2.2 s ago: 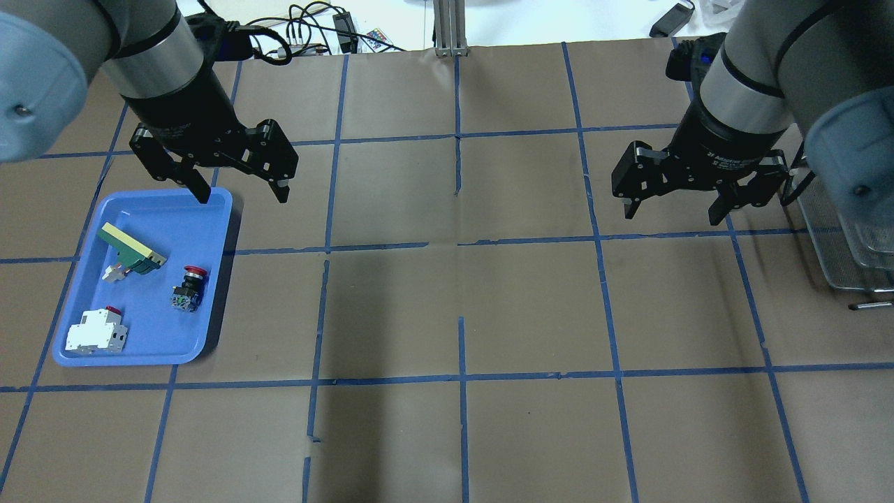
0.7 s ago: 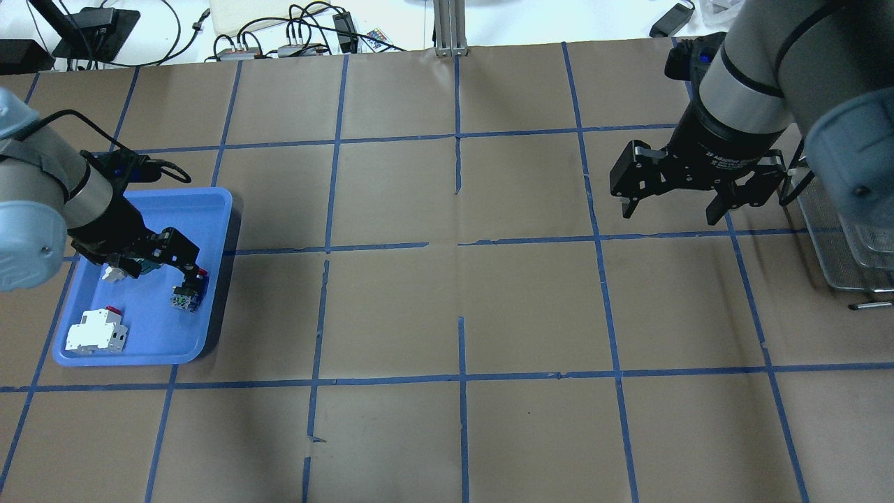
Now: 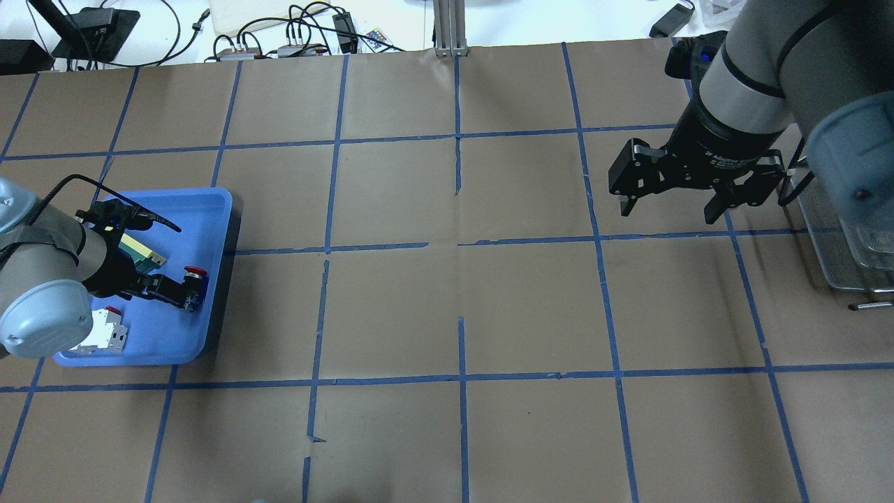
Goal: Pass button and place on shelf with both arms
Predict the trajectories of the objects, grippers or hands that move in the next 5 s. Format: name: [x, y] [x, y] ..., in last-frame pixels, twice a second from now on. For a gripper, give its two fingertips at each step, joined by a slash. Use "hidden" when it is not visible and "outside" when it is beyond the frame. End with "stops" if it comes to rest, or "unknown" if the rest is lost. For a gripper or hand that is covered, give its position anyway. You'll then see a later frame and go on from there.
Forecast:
red-capped push button: [189, 288] [189, 288] [189, 288] [189, 288] [189, 288] [189, 288] [189, 288] [188, 287] [186, 281] [184, 261] [258, 227]
robot's left gripper: [135, 296]/[182, 303] [131, 297]/[175, 301] [144, 297]/[189, 304] [163, 300]/[203, 308] [161, 304]/[198, 311] [163, 306]/[194, 312] [163, 300]/[193, 307] [169, 299]/[197, 305] [172, 295]/[190, 300] [170, 273]/[187, 282] [246, 233]/[259, 248]
robot's right gripper: [629, 210]/[705, 217] [632, 212]/[709, 219] [632, 216]/[709, 217] [631, 219]/[707, 217] [631, 217]/[706, 215] [631, 216]/[706, 213] [629, 218]/[699, 204] [617, 228]/[669, 196] [588, 231]/[621, 187] [564, 223]/[593, 178] [564, 227]/[592, 183]

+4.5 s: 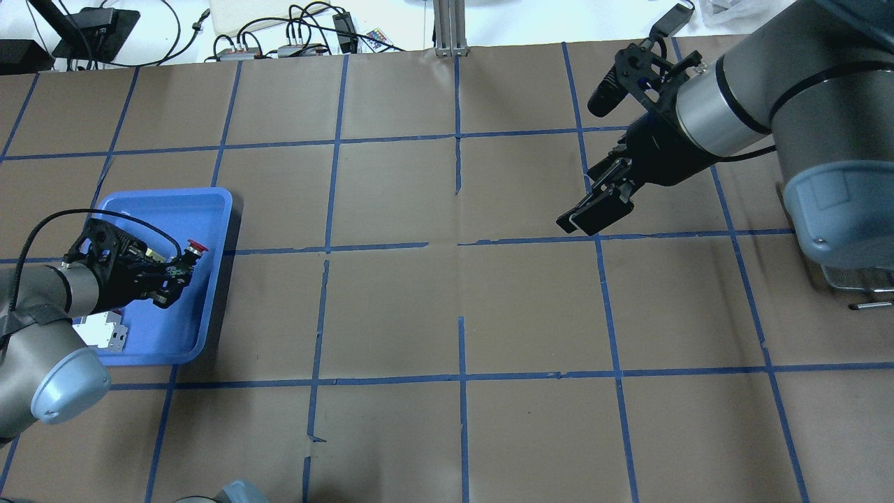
red-capped push button: [184, 260] [261, 226] [339, 192] [399, 191] [453, 196] [499, 203] [534, 221] [547, 217] stops
robot's left gripper: [171, 271]/[188, 280] [250, 232]/[262, 247] [320, 191]/[327, 209] [390, 186]/[394, 207] [427, 190]/[432, 212] [475, 197]/[480, 221] [508, 212]/[512, 237] [516, 210]/[520, 236] [522, 211]/[526, 237] stops
robot's right gripper: [564, 223]/[593, 179] [564, 227]/[592, 183] [573, 228]/[589, 174] [580, 223]/[589, 167] [563, 211]/[571, 164] [554, 211]/[557, 159] [551, 211]/[551, 158] [551, 220]/[551, 169] [553, 224]/[553, 173] [560, 231]/[559, 179] [559, 236]/[558, 186]

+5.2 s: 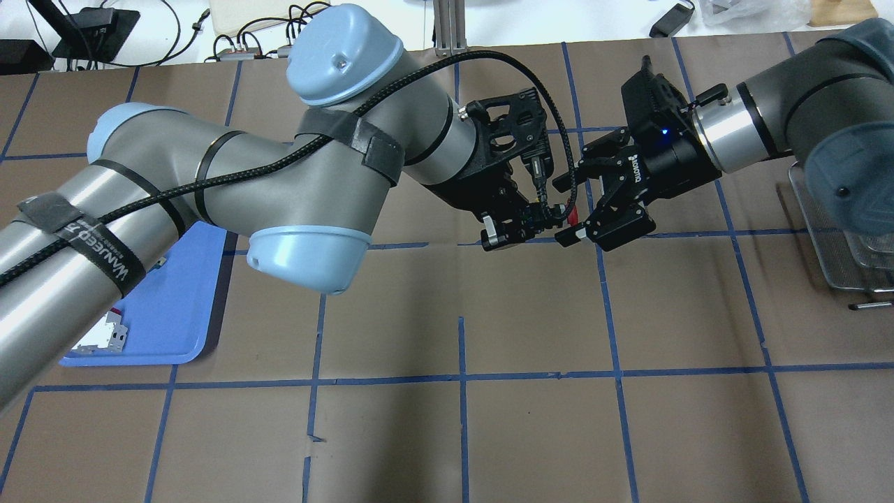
red-capped push button: [552, 217] [554, 214] [556, 212] [559, 212] [597, 199] [685, 168] [818, 145] [878, 151] [891, 163] [891, 170] [889, 174]
robot's left gripper: [523, 209]/[527, 236] [523, 207]/[528, 234] [524, 207]/[529, 233] [522, 198]/[532, 229] [509, 171]/[531, 231] [432, 188]/[471, 237] [313, 161]/[367, 188] [221, 174]/[280, 181] [181, 191]/[246, 189] [171, 191]/[240, 184] [171, 196]/[240, 188]
robot's right gripper: [559, 238]/[557, 189] [557, 244]/[555, 197] [553, 233]/[552, 205] [555, 229]/[554, 209] [568, 229]/[567, 209] [690, 183]/[690, 164] [840, 150]/[848, 133] outside outside outside outside

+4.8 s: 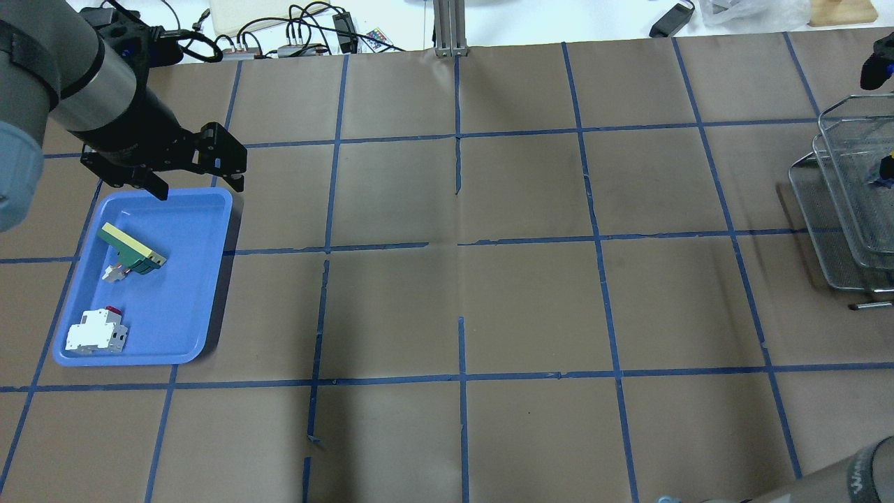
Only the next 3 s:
robot's right gripper: outside outside outside [880, 168]/outside [737, 167]/[812, 158] [622, 206]/[703, 209] [621, 233]/[701, 238]

